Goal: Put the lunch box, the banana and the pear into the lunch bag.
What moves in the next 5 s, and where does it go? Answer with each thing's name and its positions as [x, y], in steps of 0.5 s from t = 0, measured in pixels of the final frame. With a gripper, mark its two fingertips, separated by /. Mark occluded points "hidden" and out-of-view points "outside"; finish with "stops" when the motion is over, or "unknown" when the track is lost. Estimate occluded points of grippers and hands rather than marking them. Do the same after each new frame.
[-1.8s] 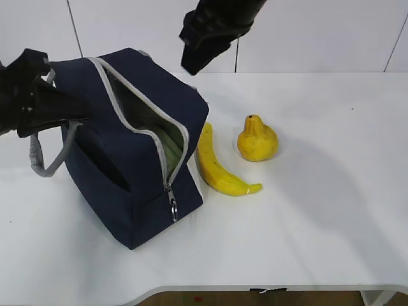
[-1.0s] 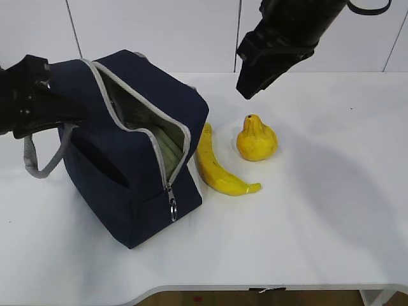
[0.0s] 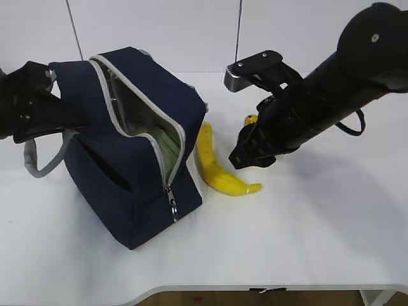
yellow banana: [220, 168] [220, 168] [220, 168] [220, 168] [220, 168] [220, 168] [223, 170] [219, 172] [233, 143] [253, 90] [252, 66]
robot's left gripper: [87, 120]/[87, 119] [90, 123]/[90, 123] [91, 124]/[91, 124] [91, 125]/[92, 125] stops
robot's right gripper: [232, 161]/[245, 151] [215, 167]/[235, 153] [212, 174]/[237, 157] [210, 179]/[234, 164] [208, 182]/[231, 167] [211, 183]/[229, 172] [214, 180]/[225, 172] [209, 189]/[220, 181] [224, 161]/[235, 151] [250, 105]/[262, 95] [255, 92]/[268, 82]

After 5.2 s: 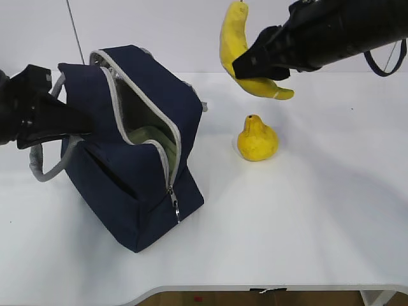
yellow banana: [247, 60] [197, 49] [147, 56] [136, 91] [140, 123] [142, 134] hidden hidden hidden hidden hidden
robot's left gripper: [93, 127]/[93, 126] [91, 119]/[91, 119] [91, 115]/[91, 115] stops
robot's right gripper: [238, 72]/[253, 66] [199, 47]/[213, 45] [135, 45]/[150, 43] [130, 102]/[142, 97] [133, 134]/[143, 125] [128, 149]/[138, 140] [116, 143]/[128, 123] [159, 130]/[165, 110] [182, 106]/[192, 86] [245, 60]/[269, 49] [284, 102]/[310, 97]

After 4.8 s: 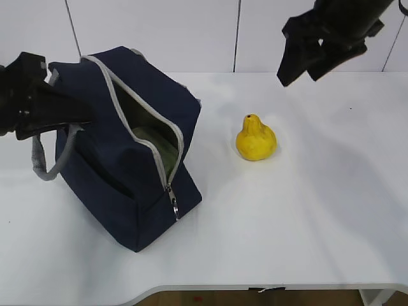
robot's left gripper: [92, 116]/[93, 115] [93, 116]/[93, 115] [92, 116]/[93, 116] [92, 118]/[92, 117] [97, 121]/[97, 121] [99, 124]/[100, 124] [99, 124]/[99, 124] [99, 124]/[100, 124] [97, 127]/[97, 127] stops
robot's right gripper: [282, 81]/[308, 77] [273, 125]/[298, 118] [255, 118]/[277, 111] [255, 118]/[277, 111] [251, 113]/[274, 108] [253, 103]/[276, 97] [255, 99]/[278, 94] [245, 121]/[269, 109] [240, 125]/[262, 110] [238, 132]/[260, 117] [243, 128]/[256, 119]

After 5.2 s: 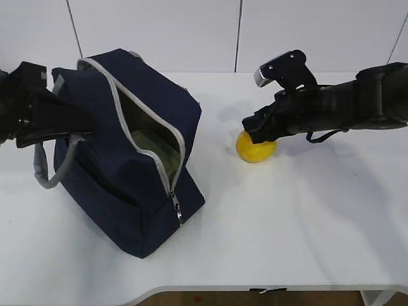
yellow pear: [256, 142] [256, 141] [257, 140] [252, 131] [225, 90] [203, 68] [149, 63] [139, 123] [136, 129] [134, 124] [135, 135]
robot's right gripper: [244, 126]/[255, 120] [245, 126]/[254, 120] [247, 126]/[255, 120] [250, 114]/[256, 110] [222, 67]/[228, 62] [214, 28]/[220, 22] [143, 33]/[150, 23] [126, 101]/[132, 93] [119, 107]/[124, 100] [117, 101]/[123, 93] [111, 106]/[125, 88]

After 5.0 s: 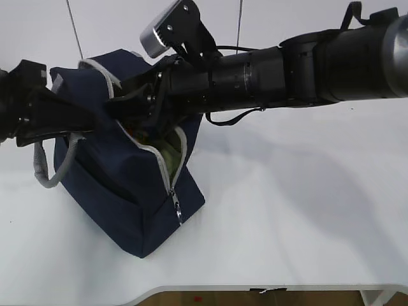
navy lunch bag: [129, 150] [129, 150] [129, 150] [129, 150] [129, 150] [129, 150] [129, 150] [129, 150] [141, 144] [177, 124] [213, 127]
green lunch box: [150, 163] [150, 163] [150, 163] [150, 163] [150, 163] [150, 163] [150, 163] [151, 163] [162, 159] [196, 146] [229, 151]
robot's left gripper: [95, 124]/[96, 124] [95, 125]/[96, 125] [96, 126]/[96, 125] [96, 126]/[96, 125] [96, 126]/[96, 126] [96, 126]/[96, 126] [96, 126]/[96, 126] [94, 124]/[95, 124] [94, 115]/[95, 115] [139, 83]/[139, 83] [197, 78]/[198, 78]
robot's right gripper: [110, 106]/[126, 86] [111, 78]/[130, 56] [153, 15]/[182, 8] outside outside [146, 24]/[171, 19] [150, 77]/[172, 72] [154, 83]/[165, 81] [163, 85]/[164, 85] [200, 62]/[201, 62] [280, 56]/[280, 56]

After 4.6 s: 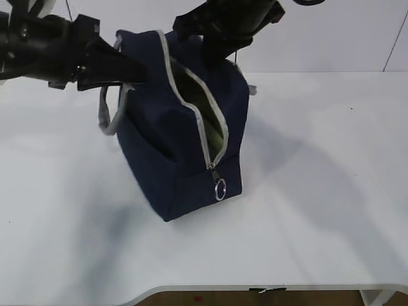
navy lunch bag: [182, 121] [217, 128] [253, 134] [264, 132] [267, 130] stops
green lunch box: [200, 144] [233, 152] [266, 159] [271, 154] [273, 151] stops
robot's left gripper: [147, 77]/[147, 77] [205, 79]/[205, 78] [240, 93]/[240, 93] [240, 91]/[240, 91] [240, 90]/[240, 90] [238, 85]/[238, 85] [238, 87]/[238, 87] stops
robot's right gripper: [209, 60]/[209, 60] [285, 57]/[286, 56] [290, 88]/[291, 88] [313, 80]/[313, 80] [314, 71]/[319, 71] [305, 50]/[328, 52] [325, 68]/[350, 66] [351, 51]/[381, 49] [378, 95]/outside [329, 220]/[347, 198] [312, 245]/[324, 214]

